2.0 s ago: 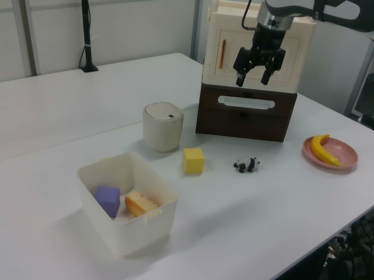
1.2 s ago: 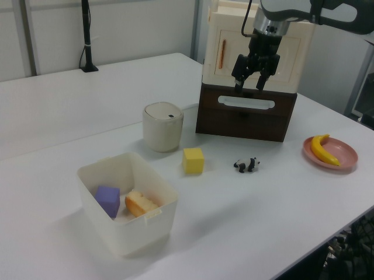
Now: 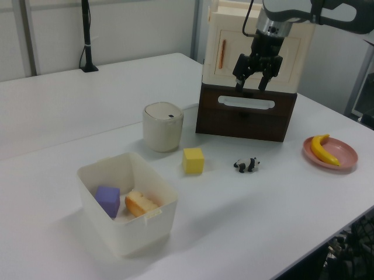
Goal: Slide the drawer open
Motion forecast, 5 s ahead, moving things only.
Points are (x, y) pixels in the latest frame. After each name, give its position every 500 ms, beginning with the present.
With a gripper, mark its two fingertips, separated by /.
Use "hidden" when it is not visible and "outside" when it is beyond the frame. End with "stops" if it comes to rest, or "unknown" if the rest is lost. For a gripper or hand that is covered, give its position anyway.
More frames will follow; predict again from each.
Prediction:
gripper: (261, 90)/(239, 92) (262, 88)/(241, 94) (251, 92)/(235, 102) (244, 99)/(229, 112) (243, 98)/(231, 111) (249, 96)/(241, 111) (247, 100)/(243, 116) (246, 102)/(243, 118) (246, 104)/(244, 119) (247, 107)/(245, 119) (247, 107)/(245, 118)

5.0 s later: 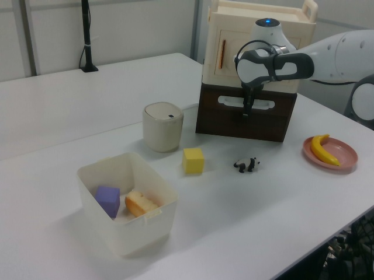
gripper: (247, 107)/(245, 118) (246, 106)/(244, 116) (246, 106)/(244, 115) (246, 103)/(244, 112) (246, 103)/(244, 110) (246, 105)/(245, 107) (246, 105)/(245, 107) (245, 105)/(245, 107) (245, 106)/(245, 108) (245, 108)/(245, 110) (245, 114)/(245, 116)

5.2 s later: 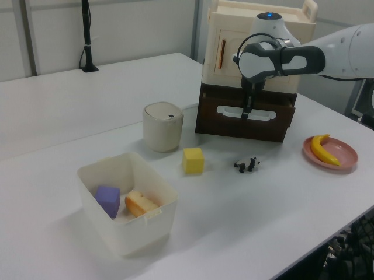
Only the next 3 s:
gripper: (245, 115)/(245, 117) (245, 119)/(245, 120) (245, 119)/(245, 121) (244, 118)/(244, 121) (254, 109)/(253, 113) (274, 89)/(258, 96) (280, 86)/(257, 90)

